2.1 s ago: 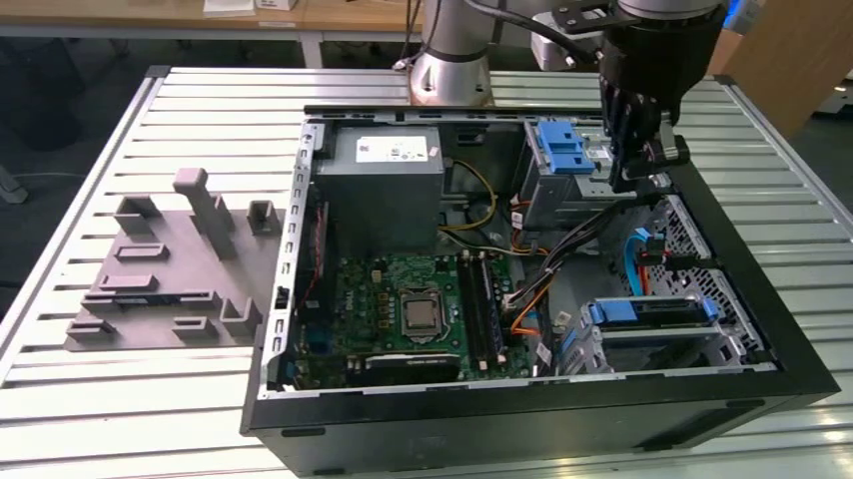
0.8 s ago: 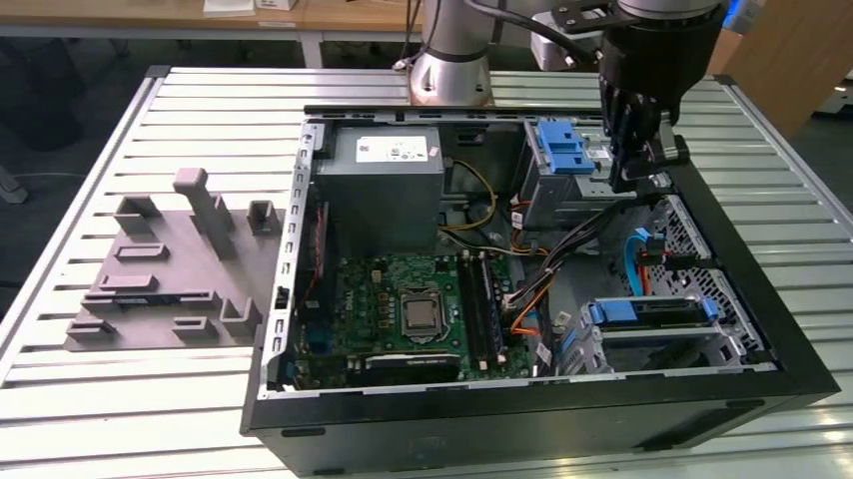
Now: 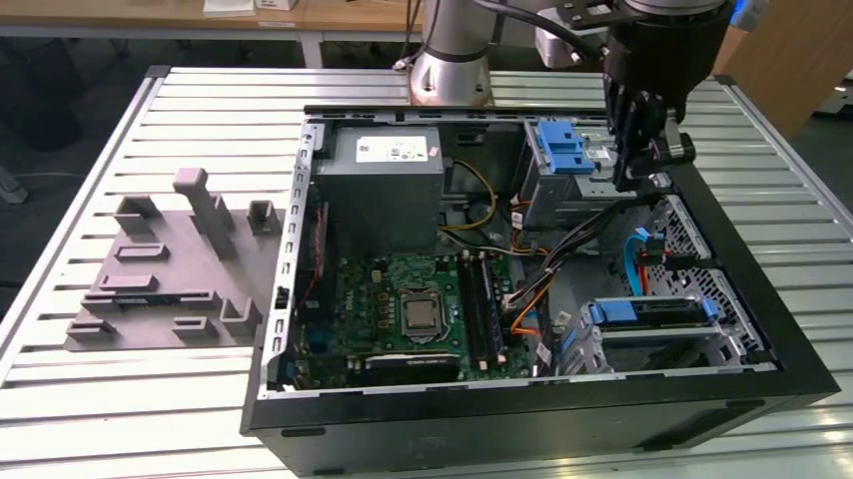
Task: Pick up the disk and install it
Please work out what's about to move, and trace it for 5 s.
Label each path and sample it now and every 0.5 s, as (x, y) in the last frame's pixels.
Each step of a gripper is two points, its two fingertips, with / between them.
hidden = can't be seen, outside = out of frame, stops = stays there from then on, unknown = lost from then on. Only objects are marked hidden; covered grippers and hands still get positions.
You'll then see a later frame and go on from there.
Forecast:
gripper: (623, 184)/(625, 189) (625, 184)/(628, 189) (628, 189)/(631, 194) (631, 194)/(634, 199) (637, 195)/(640, 200) (640, 194)/(643, 200) (641, 193)/(644, 198) (644, 191)/(646, 196) (646, 193)/(649, 199) (649, 198)/(652, 204) (652, 202)/(655, 208)

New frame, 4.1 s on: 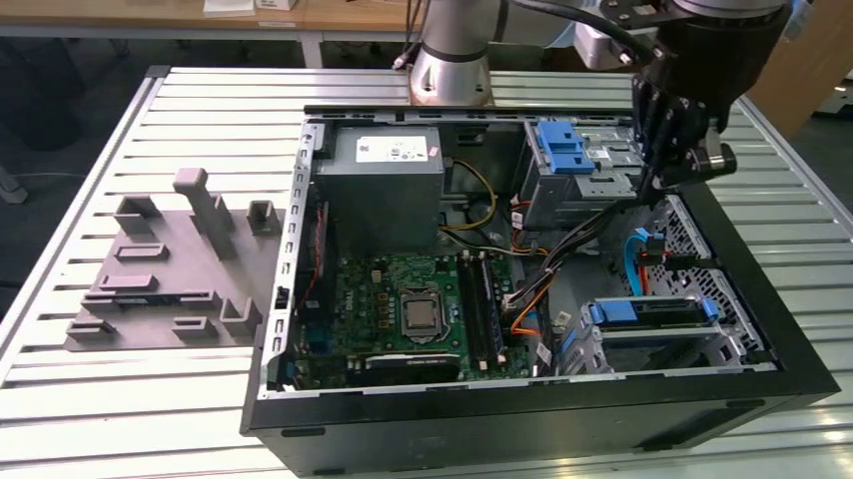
gripper: (646, 194)/(649, 200) (650, 199)/(653, 205) (652, 202)/(655, 208) (652, 202)/(655, 208) (653, 204)/(656, 210) (655, 208)/(658, 214) (658, 213)/(661, 219) (660, 216)/(664, 222) (664, 221)/(668, 228) (667, 225)/(670, 231) (670, 231)/(674, 237)

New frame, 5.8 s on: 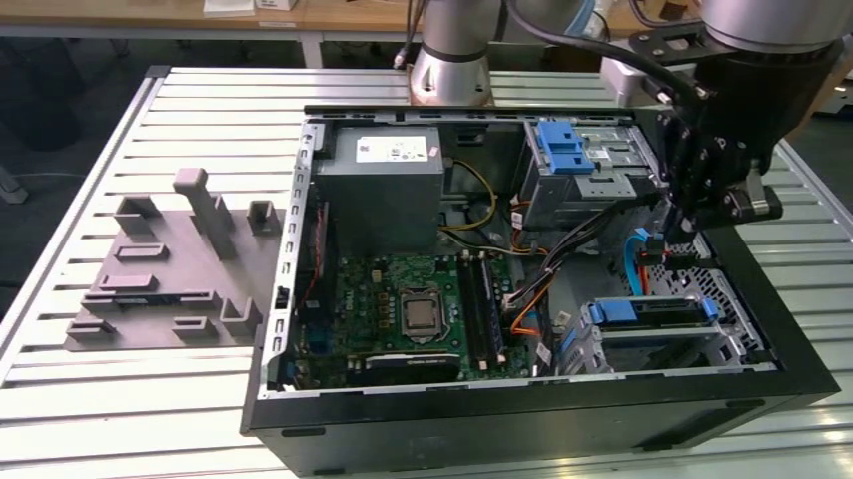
gripper: (674, 236)/(677, 242) (675, 241)/(679, 247) (675, 241)/(679, 247) (675, 241)/(679, 248) (673, 240)/(681, 252) (671, 238)/(683, 257) (670, 240)/(682, 259) stops

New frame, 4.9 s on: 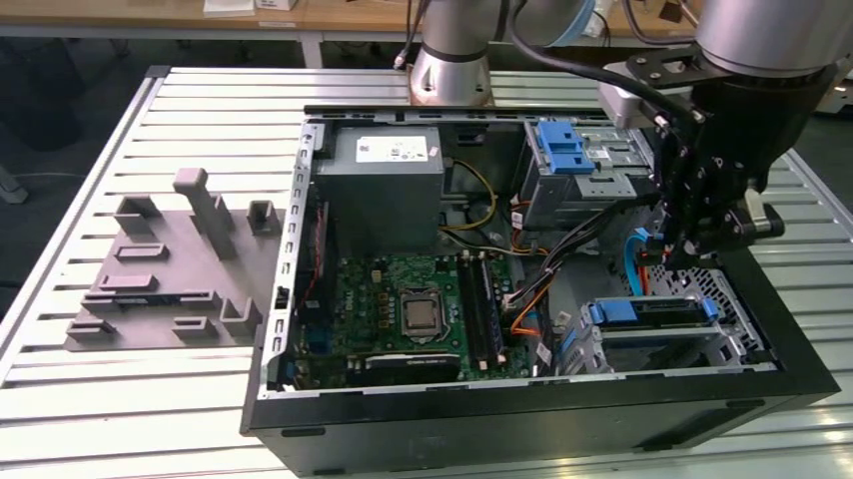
gripper: (669, 245)/(680, 264) (668, 246)/(680, 265) (667, 247)/(679, 267) (667, 249)/(678, 268) (666, 250)/(677, 269) (666, 251)/(676, 269) (669, 257)/(673, 263) (669, 258)/(673, 264) (670, 258)/(673, 264) (669, 262)/(673, 269) (672, 273)/(675, 279)

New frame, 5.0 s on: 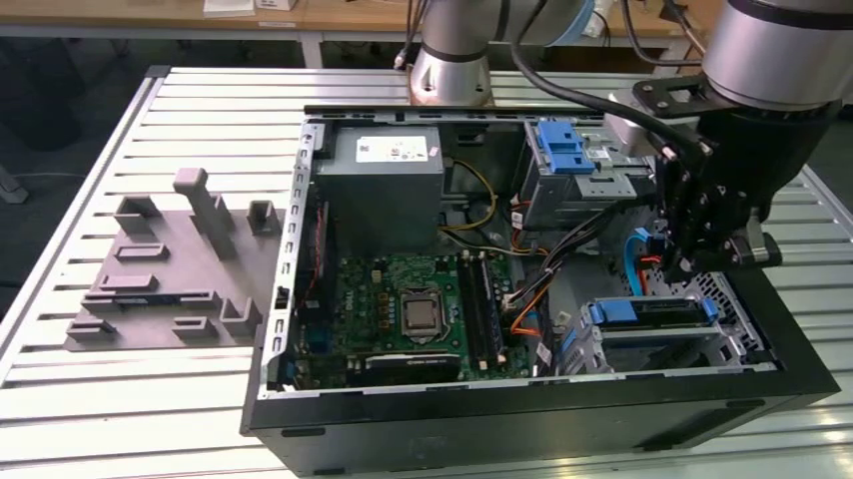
black SATA cable connector: (678, 275) (678, 277) (677, 281) (678, 289) (678, 295) (678, 298) stops
gripper: (672, 273)/(675, 279) (672, 274)/(675, 280) (670, 278)/(674, 285) (670, 286)/(674, 293) (672, 293)/(675, 299) stops

